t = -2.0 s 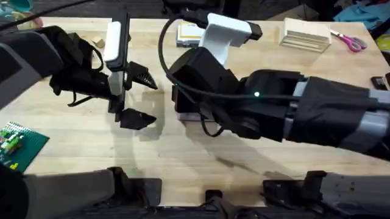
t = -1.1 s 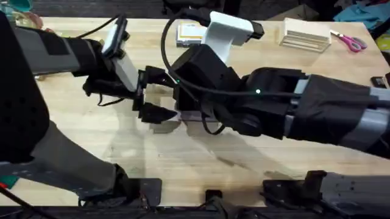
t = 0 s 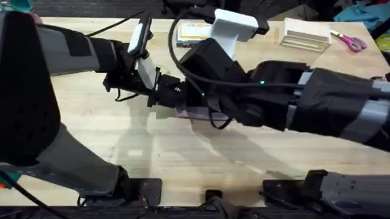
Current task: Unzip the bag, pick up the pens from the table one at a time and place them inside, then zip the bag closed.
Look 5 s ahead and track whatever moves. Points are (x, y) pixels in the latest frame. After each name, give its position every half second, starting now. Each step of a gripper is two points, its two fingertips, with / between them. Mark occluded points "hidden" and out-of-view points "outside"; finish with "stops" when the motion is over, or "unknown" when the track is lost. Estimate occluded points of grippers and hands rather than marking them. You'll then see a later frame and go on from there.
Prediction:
robot's right gripper: (193, 87)/(193, 87) (223, 84)/(223, 84) (250, 83)/(250, 83) (280, 79)/(280, 79) (262, 56)/(290, 60) (246, 72)/(273, 68) (239, 82)/(263, 80) (238, 80)/(258, 84) (231, 88)/(248, 92) (228, 87)/(245, 92) (220, 86)/(236, 91)

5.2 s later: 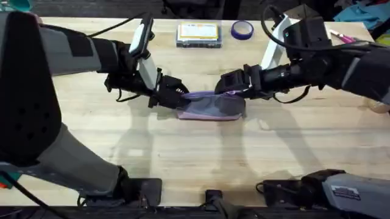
robot's right gripper: (217, 89)/(233, 95) (220, 89)/(229, 92) (225, 91)/(225, 91) (225, 90)/(225, 90) (245, 77)/(245, 77) (265, 70)/(265, 70) (263, 61)/(271, 68) (250, 58)/(270, 62) (231, 65)/(258, 62) (207, 79)/(232, 73) (207, 89)/(229, 85)

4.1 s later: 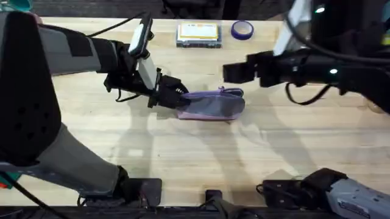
robot's right gripper: (226, 70)/(252, 66) (206, 83)/(231, 77) (209, 89)/(228, 85) (215, 88)/(221, 87) (219, 87)/(219, 87) (219, 83)/(220, 83) (223, 82)/(223, 82) (256, 81)/(256, 81) (265, 85)/(265, 85) (281, 87)/(281, 87) (289, 59)/(324, 60)

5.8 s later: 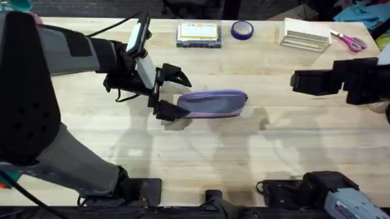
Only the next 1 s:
robot's left gripper: (192, 85)/(191, 109) (191, 86)/(190, 109) (166, 57)/(179, 85)

